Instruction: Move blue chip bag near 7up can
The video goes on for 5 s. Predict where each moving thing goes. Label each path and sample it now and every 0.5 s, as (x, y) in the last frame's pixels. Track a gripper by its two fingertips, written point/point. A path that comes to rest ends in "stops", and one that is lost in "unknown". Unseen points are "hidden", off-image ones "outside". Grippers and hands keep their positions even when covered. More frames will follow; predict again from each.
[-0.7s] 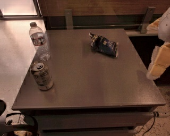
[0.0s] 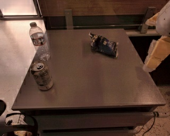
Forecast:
blue chip bag: (104, 46) (104, 46) (104, 46) (104, 46) (104, 46) (104, 46) (104, 46) (102, 46) (102, 46) (102, 44) (102, 41)
robot gripper: (147, 70)/(146, 23) (133, 56)/(138, 18) (123, 50)/(131, 18) (114, 52)/(123, 25) (108, 53)/(117, 30) (103, 54)/(111, 34) (99, 54)/(106, 39) (99, 52)/(103, 44) (100, 51)/(102, 45) (100, 49)/(102, 43) (101, 45)/(103, 39)

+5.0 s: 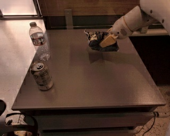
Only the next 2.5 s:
blue chip bag: (102, 41) (96, 48) (90, 54) (85, 61) (84, 63) (84, 63)
robot gripper: (101, 45)/(103, 39) (96, 52)/(97, 44) (91, 59)/(92, 48) (86, 66)/(87, 54) (85, 68)/(85, 56) (84, 68)/(85, 56)

